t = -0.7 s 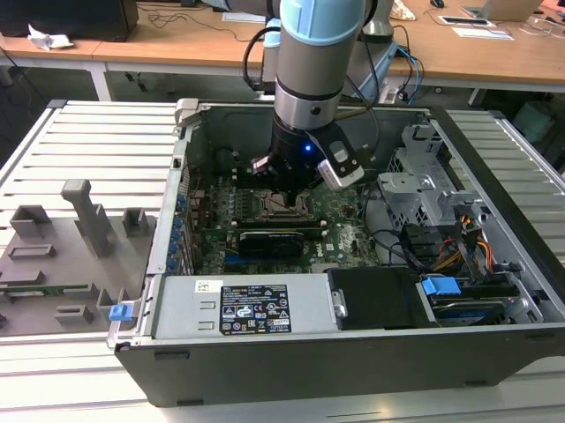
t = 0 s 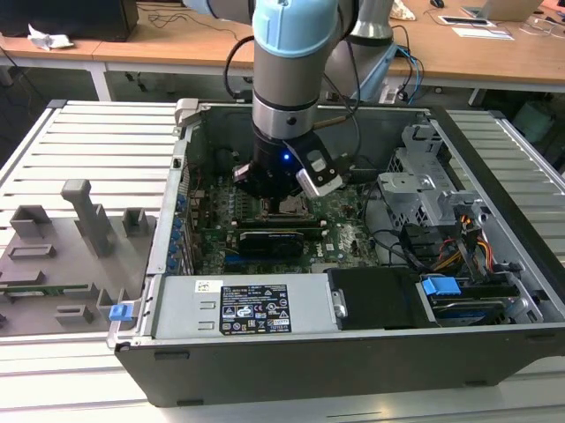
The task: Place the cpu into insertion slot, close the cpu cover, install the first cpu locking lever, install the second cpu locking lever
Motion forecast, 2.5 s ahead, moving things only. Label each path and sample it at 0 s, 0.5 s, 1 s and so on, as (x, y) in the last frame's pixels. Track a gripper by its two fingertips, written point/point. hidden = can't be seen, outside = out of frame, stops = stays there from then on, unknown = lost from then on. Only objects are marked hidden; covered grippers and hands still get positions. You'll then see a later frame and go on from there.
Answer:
gripper: (274, 213)/(273, 213) (271, 216)/(271, 216) (267, 217)/(267, 217) (264, 217)/(264, 217) stops

